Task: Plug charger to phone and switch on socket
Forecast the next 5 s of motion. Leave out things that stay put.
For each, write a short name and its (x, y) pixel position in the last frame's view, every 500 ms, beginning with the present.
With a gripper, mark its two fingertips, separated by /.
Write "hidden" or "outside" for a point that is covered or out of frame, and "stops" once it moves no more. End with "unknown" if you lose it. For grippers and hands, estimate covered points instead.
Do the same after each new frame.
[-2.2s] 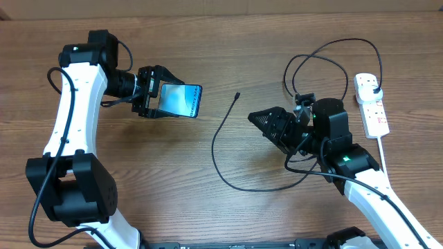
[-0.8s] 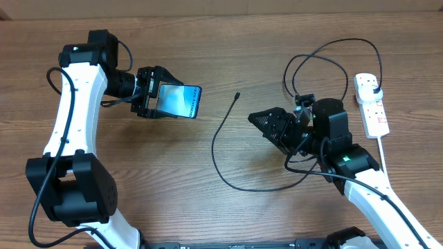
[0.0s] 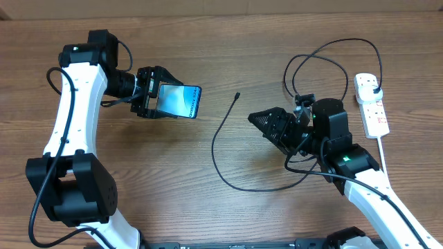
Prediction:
smartphone with blue screen: (179, 101) (179, 101) (173, 104) (172, 104) (177, 105) (183, 107) (190, 111) (192, 111) (195, 109) (213, 98) (223, 69)
robot's left gripper: (176, 113)/(181, 86) (176, 113)/(181, 86) (170, 115)/(175, 90) (169, 116)/(174, 91) (177, 117)/(183, 93) (177, 117)/(183, 93) (184, 121)/(192, 97) (187, 121)/(195, 97) (188, 123)/(197, 95) (189, 117)/(202, 85) (206, 76)/(217, 50)
robot's right gripper: (251, 118)/(265, 132) (251, 118)/(265, 132) (250, 113)/(263, 125) (246, 105)/(256, 117) (213, 109)/(228, 121) (195, 109)/(209, 115) (194, 108)/(205, 112) (196, 109)/(203, 112) (199, 109)/(200, 110) (216, 102)/(216, 102) (238, 67)/(238, 67)

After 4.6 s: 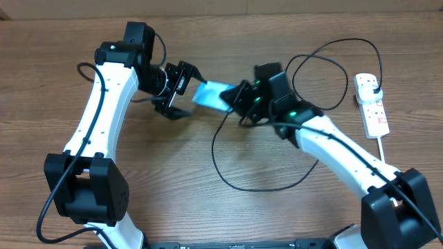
smartphone with blue screen: (216, 96) (225, 63) (216, 57) (213, 57) (213, 57) (211, 56) (209, 55) (207, 55) (190, 61) (176, 86) (175, 89)
robot's left gripper: (191, 112)/(205, 81) (208, 72)/(217, 46) (211, 67)/(215, 46) (207, 63)/(209, 49) (208, 57)/(208, 51) (207, 53)/(208, 50) (207, 55)/(208, 48) (208, 51)/(208, 51) (184, 55)/(184, 55) (178, 78)/(178, 78) (179, 81)/(179, 81)
robot's right gripper: (226, 95)/(226, 95) (235, 61)/(235, 61) (220, 60)/(220, 60) (219, 60)/(219, 60) (219, 61)/(219, 61) (216, 59)/(216, 59) (215, 58)/(215, 58) (215, 53)/(213, 61) (230, 74)/(235, 90) (250, 102)/(266, 112) (253, 103)/(269, 110)

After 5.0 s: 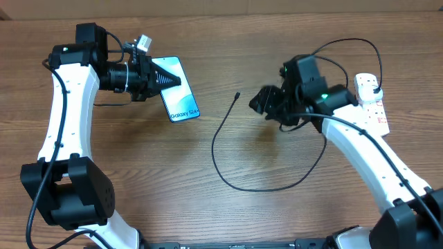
smartphone with blue screen: (175, 89) (176, 88) (175, 88) (178, 89) (179, 87) (179, 84) (184, 75) (180, 74) (181, 76) (181, 75) (180, 71)
robot's left gripper: (179, 81)/(179, 81) (179, 79)/(179, 79) (179, 79)/(179, 79) (179, 81)/(179, 80) (182, 79)/(182, 79) (183, 75)/(183, 75) (187, 66)/(187, 65) (181, 66)/(181, 66) (182, 70)/(182, 70) (182, 70)/(182, 70) (187, 54)/(187, 54)
robot's right gripper: (253, 103)/(269, 110) (251, 69)/(268, 77) (245, 70)/(261, 79) (245, 74)/(259, 83) (242, 87)/(251, 94) (241, 86)/(249, 93) (241, 90)/(247, 96) (234, 97)/(241, 103) (233, 98)/(237, 102) (236, 102)/(236, 102) (241, 93)/(241, 93)

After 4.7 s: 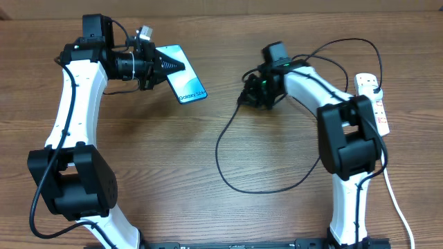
smartphone with blue screen: (181, 74) (180, 69) (180, 64) (182, 62) (186, 63) stops
robot's left gripper: (183, 67)/(183, 66) (186, 53)/(186, 53) (179, 51)/(179, 51) (189, 54)/(189, 53) (189, 54)/(189, 54) (189, 54)/(189, 54) (191, 54)/(191, 54) stops
robot's right gripper: (241, 101)/(241, 101) (238, 94)/(238, 94) (218, 117)/(219, 117) (208, 116)/(208, 116) stops

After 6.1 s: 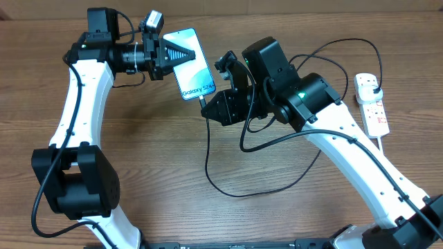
smartphone with blue screen: (189, 64) (190, 64) (191, 64) (192, 64) (193, 68) (195, 89) (192, 107) (192, 114) (196, 113) (201, 116) (201, 116)
black charger cable: (295, 114) (295, 114) (295, 114) (295, 114) (295, 115) (294, 120) (292, 123) stops
robot's left gripper: (194, 55)/(194, 55) (194, 55)/(194, 55) (196, 55)/(196, 55) (197, 55)/(197, 55) (201, 58)/(201, 58) (195, 83)/(195, 83) (197, 107)/(197, 107) (192, 112)/(196, 110) (187, 114)/(200, 108) (187, 115)/(196, 111) (167, 79)/(185, 73)
robot's right gripper: (206, 113)/(206, 113) (206, 112)/(206, 112) (206, 111)/(206, 111) (207, 111)/(207, 111) (205, 108)/(212, 107) (215, 110)/(232, 108) (220, 109)/(238, 108) (221, 110)/(239, 109) (222, 111)/(240, 110) (223, 112)/(240, 111) (253, 107)/(273, 108)

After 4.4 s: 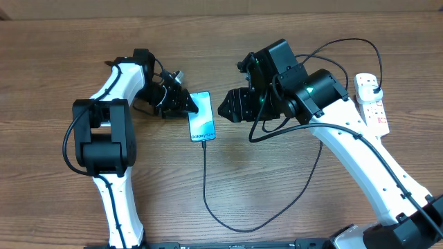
robot's left gripper: (187, 115)/(197, 110) (174, 94)/(190, 88) (154, 59)/(182, 56) (138, 62)/(170, 59) (134, 62)/(167, 60) stops
robot's right gripper: (223, 112)/(240, 111) (239, 110)/(258, 110) (363, 96)/(363, 96) (414, 94)/(414, 94) (400, 98)/(400, 98) (390, 109)/(390, 109) (384, 101)/(384, 101) (382, 101)/(382, 101) stops

